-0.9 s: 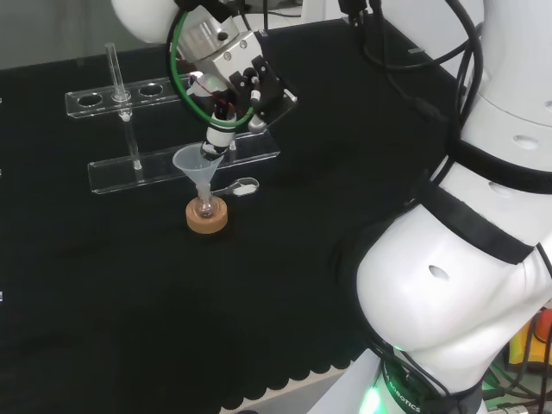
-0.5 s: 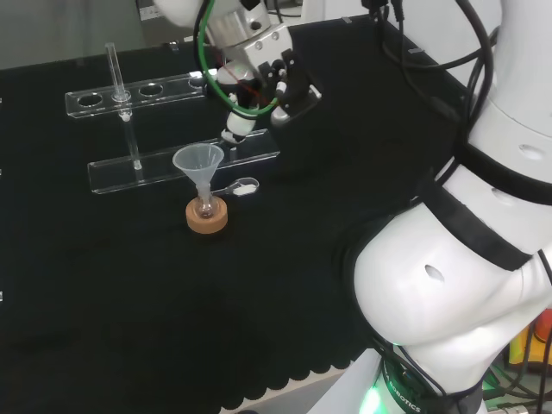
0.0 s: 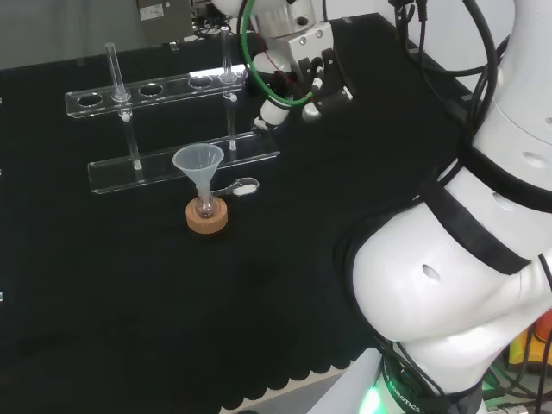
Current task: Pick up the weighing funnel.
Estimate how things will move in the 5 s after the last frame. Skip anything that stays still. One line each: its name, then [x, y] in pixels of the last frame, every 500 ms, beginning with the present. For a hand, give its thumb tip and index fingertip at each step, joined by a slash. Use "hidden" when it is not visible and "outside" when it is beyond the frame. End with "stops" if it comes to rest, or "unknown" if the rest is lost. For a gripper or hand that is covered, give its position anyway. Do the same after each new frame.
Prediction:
robot hand: [259, 129]/[264, 108] [267, 136]/[267, 114] [264, 153]/[263, 132] [260, 168]/[258, 147] [256, 176]/[254, 156] [251, 184]/[250, 164] [249, 190]/[247, 170] [244, 195]/[243, 176] [241, 199]/[242, 179] stops

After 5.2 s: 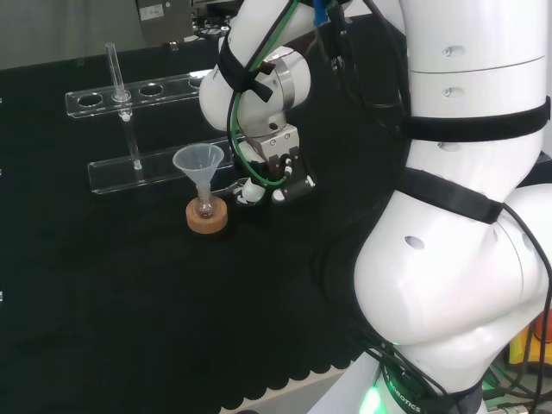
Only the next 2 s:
glass weighing funnel with white powder: [239, 187] [239, 187] [238, 185] [245, 178] [258, 161]
robot hand: [241, 202]/[242, 181] [242, 202]/[243, 181] [241, 199]/[243, 182] [249, 190]/[250, 174] [263, 174]/[263, 157]

